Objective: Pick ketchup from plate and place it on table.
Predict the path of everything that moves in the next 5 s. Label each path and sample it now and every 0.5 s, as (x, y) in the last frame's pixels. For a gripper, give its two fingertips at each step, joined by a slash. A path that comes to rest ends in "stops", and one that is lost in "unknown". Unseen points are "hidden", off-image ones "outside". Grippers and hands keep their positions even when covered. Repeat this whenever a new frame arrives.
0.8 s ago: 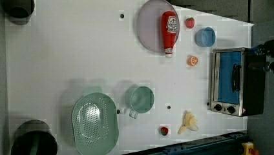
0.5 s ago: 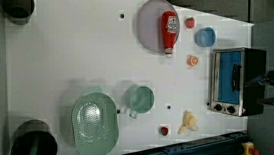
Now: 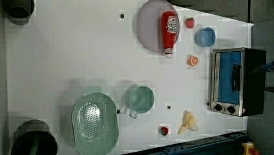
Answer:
red ketchup bottle: (170, 32) (170, 32) (170, 32) (170, 32) (170, 32) (170, 32) (171, 29) (175, 29) (187, 34) (235, 35) (229, 60)
black robot gripper: (253, 72)/(264, 89) (211, 56)/(224, 71) (189, 49)/(203, 59) (174, 43)/(187, 49) (164, 38)/(178, 42) (160, 31)/(175, 34) (161, 29)/(176, 32) (165, 29)/(180, 32) (177, 35)/(194, 36) (222, 34)/(243, 39) (217, 57)/(237, 63)

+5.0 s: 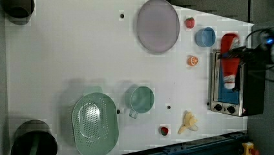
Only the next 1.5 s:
red ketchup bottle: (230, 59) (210, 70) (190, 82) (179, 89)
black robot gripper: (218, 57)/(238, 63) (203, 66)/(220, 72) (188, 76)/(203, 82) (179, 82)/(193, 87)

